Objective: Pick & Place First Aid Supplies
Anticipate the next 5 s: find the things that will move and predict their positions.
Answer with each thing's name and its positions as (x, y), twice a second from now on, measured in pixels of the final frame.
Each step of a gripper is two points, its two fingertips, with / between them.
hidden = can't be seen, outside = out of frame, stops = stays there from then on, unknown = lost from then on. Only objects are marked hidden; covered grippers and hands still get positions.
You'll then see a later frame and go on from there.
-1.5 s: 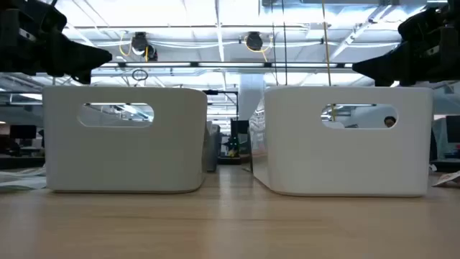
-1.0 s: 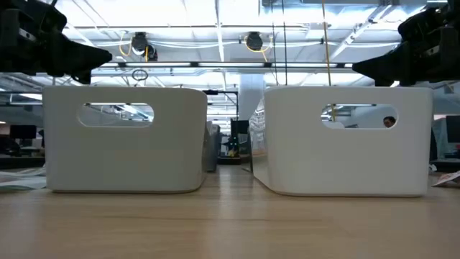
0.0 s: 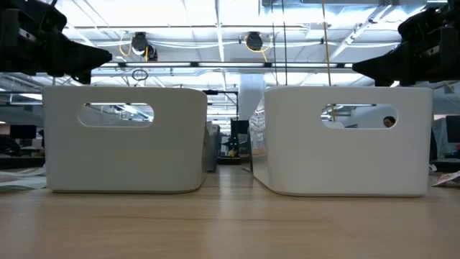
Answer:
robot's right gripper: (354, 80)/(353, 80) (354, 80)/(353, 80) (354, 80)/(353, 80) (354, 79)/(353, 80) (354, 80)/(353, 80) (353, 80)/(353, 80) (353, 79)/(352, 80) (353, 81)/(352, 81) (352, 79)/(352, 79) (344, 56)/(344, 56) (342, 38)/(342, 38)

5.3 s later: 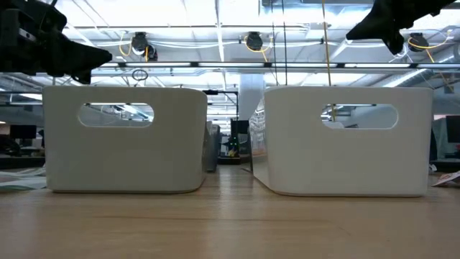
robot's right gripper: (345, 34)/(345, 34) (347, 27)/(347, 27) (355, 38)/(355, 38) (361, 37)/(361, 37) (367, 37)/(367, 37) (379, 47)/(379, 47) (381, 46)/(381, 46) (381, 46)/(382, 46) (375, 47)/(381, 51) (380, 45)/(390, 53) (382, 60)/(391, 65)

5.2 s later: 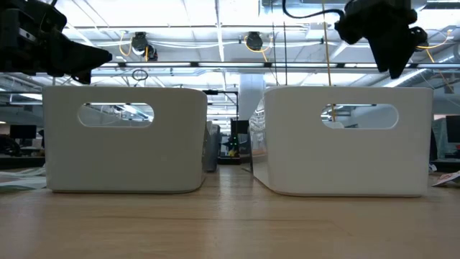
small gray packet: hidden hidden hidden hidden hidden hidden hidden (427, 163) hidden (371, 76) (358, 77)
robot's right gripper: (382, 73)/(393, 78) (393, 97)/(407, 96) (395, 124)/(410, 124) (398, 152)/(414, 151) (398, 169)/(414, 168) (402, 175)/(416, 174) (409, 175)/(414, 175) (419, 173)/(419, 173) (404, 137)/(404, 137) (375, 94)/(375, 94) (366, 75)/(366, 75)

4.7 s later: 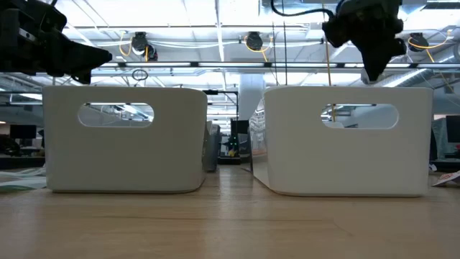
small gray packet: (371, 76) (350, 78) (329, 81) (301, 85) (277, 88) hidden hidden hidden hidden hidden hidden
robot's right gripper: (370, 80)/(370, 80) (362, 78)/(362, 78) (331, 88)/(331, 88) (297, 93)/(297, 93) (279, 92)/(279, 92) (283, 114)/(283, 114) (293, 144)/(293, 144) (294, 148)/(296, 149) (290, 146)/(297, 147) (276, 118)/(284, 121) (277, 104)/(284, 108)

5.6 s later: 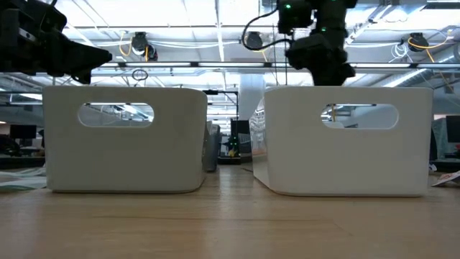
robot's right gripper: (320, 100)/(327, 103) (366, 105)/(374, 107) (400, 113)/(411, 114) (394, 118)/(405, 118) (396, 140)/(409, 140) (398, 159)/(411, 158) (403, 165)/(410, 164) (409, 164)/(409, 164) (408, 132)/(408, 132) (399, 94)/(399, 94) (390, 97)/(390, 97)

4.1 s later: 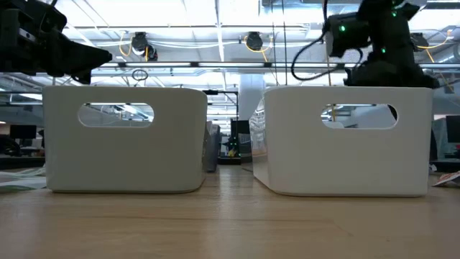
robot's right gripper: (403, 123)/(403, 123) (399, 90)/(399, 90) (376, 97)/(376, 97) (322, 103)/(322, 103) (291, 107)/(291, 107) (289, 121)/(289, 121) (293, 144)/(293, 144) (291, 146)/(295, 146) (288, 146)/(295, 146) (292, 117)/(299, 119) (311, 106)/(318, 109)

